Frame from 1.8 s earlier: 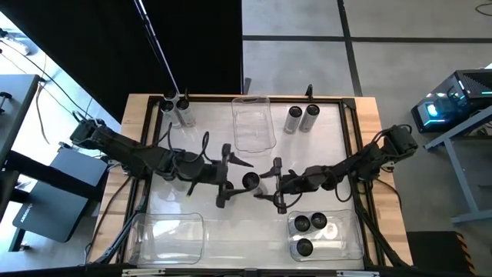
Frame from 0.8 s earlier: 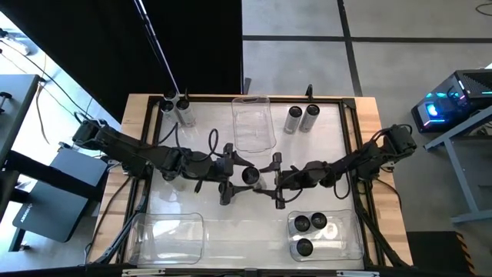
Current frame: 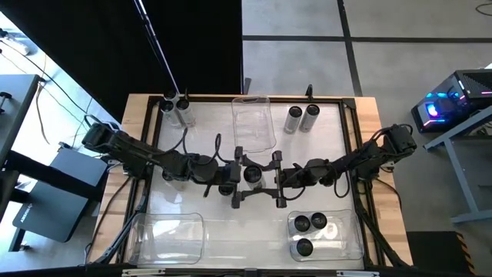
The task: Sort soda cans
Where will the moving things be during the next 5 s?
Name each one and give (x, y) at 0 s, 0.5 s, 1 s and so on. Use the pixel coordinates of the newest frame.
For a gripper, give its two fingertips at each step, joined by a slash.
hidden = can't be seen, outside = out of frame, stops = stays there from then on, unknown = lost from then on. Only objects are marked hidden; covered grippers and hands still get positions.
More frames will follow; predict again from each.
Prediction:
silver can with black top: (255, 178) (255, 179) (255, 180) (255, 180) (255, 180) (254, 179) (253, 177) (252, 176) (251, 176) (252, 169) (258, 166)
robot's left gripper: (266, 169)/(265, 191) (261, 173)/(261, 194) (258, 169)/(258, 189) (258, 171)/(258, 188) (258, 172)/(258, 189) (258, 172)/(258, 188) (257, 169)/(258, 185) (256, 168)/(258, 184) (257, 170)/(258, 185) (252, 159)/(255, 178) (239, 155)/(243, 176)
robot's right gripper: (254, 188)/(252, 173) (254, 193)/(252, 177) (254, 188)/(252, 173) (254, 188)/(252, 173) (252, 188)/(251, 172) (250, 187)/(249, 169) (248, 183)/(249, 164) (248, 181)/(250, 163) (248, 182)/(250, 165) (249, 174)/(252, 162) (258, 171)/(262, 162)

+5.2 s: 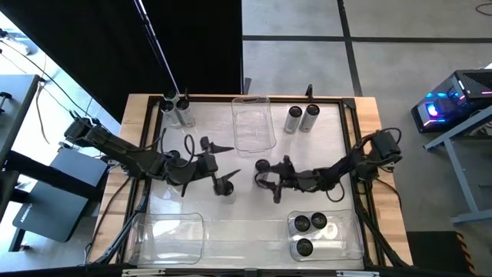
silver can with black top: (261, 169) (257, 176) (253, 182) (253, 182) (253, 182) (253, 182) (253, 182) (253, 182) (253, 182) (253, 182) (247, 154)
robot's left gripper: (234, 149)/(241, 168) (233, 147)/(240, 166) (234, 147)/(241, 167) (233, 150)/(240, 170) (223, 150)/(232, 167) (217, 147)/(227, 163) (217, 149)/(228, 165) stops
robot's right gripper: (257, 180)/(261, 169) (250, 189)/(254, 177) (249, 191)/(252, 174) (250, 185)/(253, 166) (250, 187)/(252, 167) (256, 183)/(257, 163) (255, 187)/(258, 167) (250, 187)/(252, 167) (250, 187)/(250, 168) (253, 187)/(252, 174) (249, 165)/(250, 151)

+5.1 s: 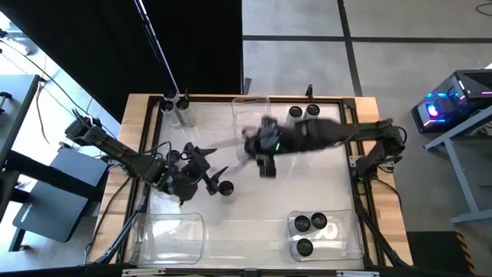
silver can with black top: (246, 148) (254, 105) (249, 125) (239, 137) (235, 140) stops
robot's left gripper: (217, 149)/(228, 166) (208, 132)/(220, 146) (201, 122)/(212, 134) (198, 125)/(209, 137) (198, 125)/(209, 137) (200, 127)/(211, 139) (199, 128)/(210, 141) (203, 146)/(210, 162) stops
robot's right gripper: (249, 154)/(250, 139) (253, 109)/(257, 98) (243, 126)/(247, 116) (239, 141)/(242, 131) (235, 147)/(238, 137) (234, 144)/(237, 129) (236, 152)/(238, 133) (229, 196)/(229, 178) (224, 195)/(223, 178) (222, 198)/(222, 180) (223, 201)/(222, 184)

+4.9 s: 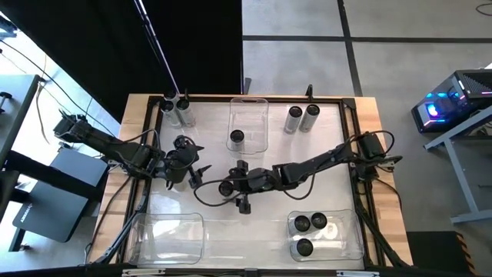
silver can with black top: (227, 192) (240, 171) (254, 149) (253, 147) stops
robot's left gripper: (204, 148)/(211, 165) (204, 149)/(211, 165) (204, 149)/(211, 165) (204, 149)/(211, 165) (204, 149)/(212, 165) (204, 149)/(212, 165) (205, 149)/(212, 165) (204, 148)/(211, 164) (193, 152)/(198, 171) (167, 144)/(178, 158) (167, 132)/(180, 143)
robot's right gripper: (222, 200)/(222, 182) (222, 198)/(222, 185) (247, 152)/(253, 138) (251, 134)/(258, 123) (246, 139)/(253, 129) (246, 145)/(253, 135) (247, 140)/(255, 128) (255, 131)/(264, 118) (256, 177)/(260, 160) (261, 171)/(266, 154) (260, 174)/(264, 157)

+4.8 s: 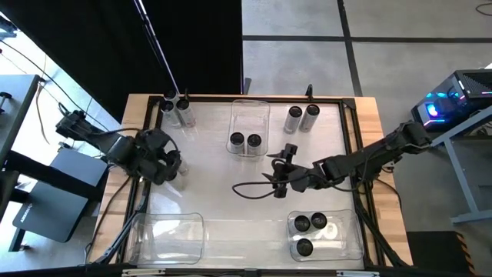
robot's left gripper: (166, 140)/(180, 150) (184, 121)/(194, 134) (183, 101)/(192, 115) (178, 98)/(186, 110) (181, 99)/(187, 113) (180, 99)/(187, 113) (181, 101)/(188, 115) (182, 97)/(188, 111) (181, 100)/(187, 113) (180, 103)/(185, 113) (184, 105)/(189, 115)

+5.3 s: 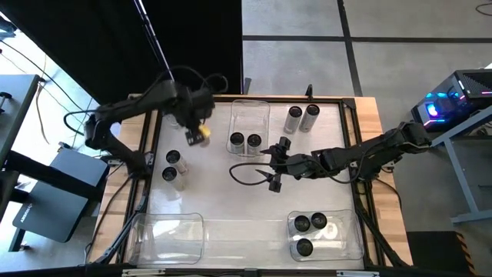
silver can with black top: (199, 133) (198, 189) (181, 223) hidden hidden hidden hidden (193, 225) stops
robot's left gripper: (193, 122)/(197, 133) (192, 171)/(194, 185) (169, 213)/(172, 228) (186, 216)/(188, 231) (191, 214)/(192, 230) (185, 209)/(189, 229) (172, 165)/(182, 181) (161, 145)/(174, 155) (170, 147)/(182, 158) (169, 150)/(181, 161) (173, 153)/(181, 162)
robot's right gripper: (255, 170)/(260, 153) (257, 174)/(261, 157) (257, 178)/(260, 160) (256, 178)/(259, 160) (256, 178)/(259, 161) (256, 178)/(259, 161) (252, 179)/(255, 162) (242, 176)/(245, 159) (240, 172)/(244, 155) stops

